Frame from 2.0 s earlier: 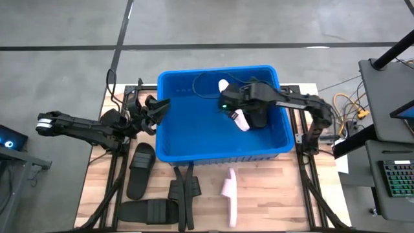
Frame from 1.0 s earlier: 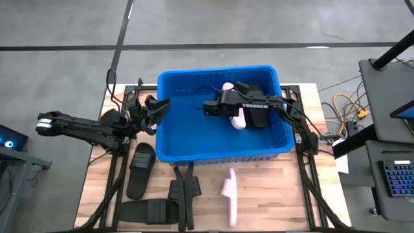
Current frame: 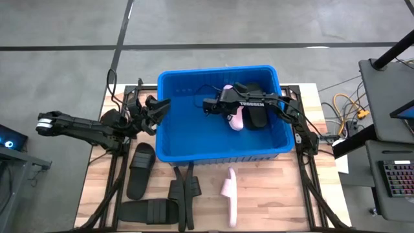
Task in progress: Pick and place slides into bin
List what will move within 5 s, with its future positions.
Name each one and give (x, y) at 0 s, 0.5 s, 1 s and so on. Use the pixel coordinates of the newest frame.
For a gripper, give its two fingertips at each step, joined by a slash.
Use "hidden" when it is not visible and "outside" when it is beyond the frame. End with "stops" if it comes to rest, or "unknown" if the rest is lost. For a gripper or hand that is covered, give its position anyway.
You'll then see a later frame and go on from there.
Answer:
robot's left gripper: (169, 99)/(168, 104) (169, 99)/(169, 104) (170, 100)/(169, 105) (170, 100)/(169, 105) (165, 97)/(164, 102) (172, 99)/(171, 104) (175, 102)/(175, 107) (177, 103)/(177, 108) (180, 105)/(180, 109) (183, 111)/(182, 115) (185, 119)/(183, 124)
robot's right gripper: (237, 98)/(237, 98) (236, 102)/(238, 99) (234, 110)/(237, 104) (231, 109)/(234, 102) (216, 112)/(218, 106) (242, 143)/(241, 138) (263, 141)/(262, 139) (266, 154)/(263, 145) (254, 172)/(250, 157) (225, 193)/(223, 179) (219, 210)/(218, 197)

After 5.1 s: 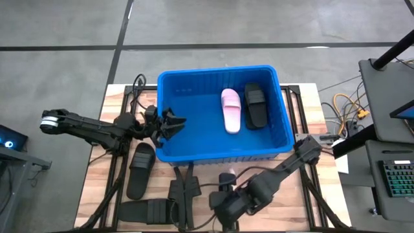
pink slide: (230, 196) (230, 196) (230, 196) (233, 197) (238, 196) (233, 185) (227, 174) (222, 155) (223, 127) (227, 112) (230, 109)
robot's left gripper: (185, 119)/(183, 124) (187, 121)/(185, 126) (187, 122)/(185, 127) (188, 123)/(186, 128) (188, 124)/(187, 129) (188, 124)/(187, 129) (188, 123)/(186, 128) (186, 122)/(184, 127) (181, 112)/(180, 117) (176, 99)/(177, 103) (176, 98)/(178, 103)
robot's right gripper: (218, 211)/(217, 199) (220, 203)/(219, 192) (222, 200)/(219, 190) (225, 195)/(221, 186) (231, 189)/(230, 186) (228, 186)/(228, 186) (225, 170)/(225, 170) (218, 141)/(218, 141) (214, 112)/(214, 112) (226, 95)/(226, 95) (230, 94)/(230, 93)

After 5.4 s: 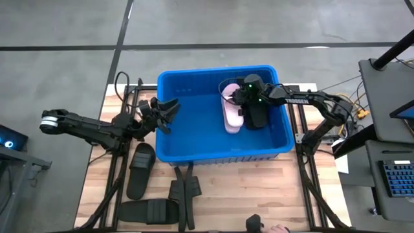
robot's left gripper: (177, 99)/(179, 103) (177, 99)/(179, 103) (178, 99)/(179, 103) (178, 99)/(180, 103) (179, 101)/(180, 105) (182, 108)/(180, 112) (180, 134)/(174, 140) (194, 149)/(189, 156) (197, 163)/(197, 170) (183, 186)/(185, 193) (162, 194)/(165, 201)
robot's right gripper: (228, 96)/(228, 96) (229, 96)/(229, 95) (232, 101)/(232, 94) (235, 101)/(235, 91) (228, 92)/(230, 84) (232, 97)/(233, 89) (253, 115)/(257, 108) (255, 125)/(259, 118) (269, 111)/(273, 106) stops

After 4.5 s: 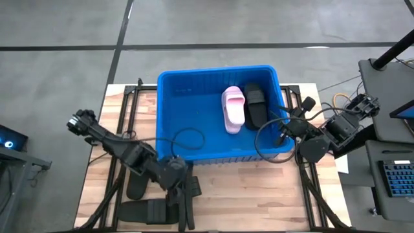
black slide: (140, 171) (140, 171) (140, 171) (140, 171) (140, 171) (140, 171) (140, 172) (139, 173) (156, 172) (177, 168) (196, 159)
robot's left gripper: (183, 186)/(185, 193) (162, 194)/(165, 201) (152, 175)/(153, 183) (145, 167)/(147, 175) (140, 161)/(141, 168) (141, 165)/(141, 172) (140, 159)/(141, 165) (140, 165)/(140, 165) (134, 185)/(134, 185) (172, 194)/(172, 194) (203, 128)/(203, 128)
robot's right gripper: (271, 110)/(275, 105) (270, 111)/(273, 107) (268, 117)/(270, 113) stops

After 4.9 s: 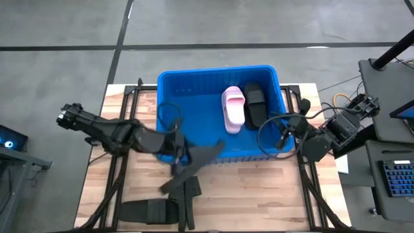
black slide: (193, 165) (206, 134) (214, 110) (209, 111) stops
robot's left gripper: (201, 146)/(201, 146) (209, 102)/(209, 102) (207, 96)/(207, 96) (205, 98)/(205, 98) (208, 98)/(208, 98) (208, 97)/(208, 97) (206, 96)/(210, 103) (207, 100)/(211, 110) (220, 106)/(223, 114) (216, 114)/(218, 119) (215, 112)/(217, 117)
robot's right gripper: (268, 115)/(270, 113) (279, 104)/(281, 101) (291, 96)/(293, 93) stops

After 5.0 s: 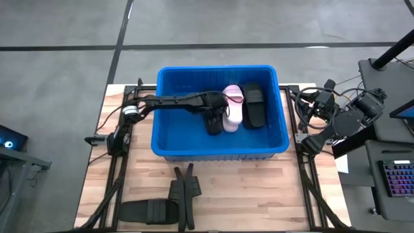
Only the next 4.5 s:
black slide: (149, 212) (149, 212) (149, 212) (149, 212) (149, 212) (149, 212) (149, 212) (147, 211) (145, 210) (167, 153)
robot's left gripper: (215, 112)/(217, 117) (212, 106)/(215, 111) (198, 142)/(199, 144) (164, 203)/(167, 207) (143, 226)/(149, 230) (148, 216)/(157, 220) (153, 216)/(156, 218) outside (143, 219)/(143, 219) (173, 150)/(173, 150)
robot's right gripper: (291, 96)/(292, 94) (291, 96)/(293, 93) (290, 97)/(292, 94) (283, 105)/(285, 103) (272, 114)/(274, 111) (267, 119)/(269, 116) (268, 118)/(270, 115) (268, 117)/(270, 115) (268, 117)/(270, 115) (263, 119)/(265, 116)

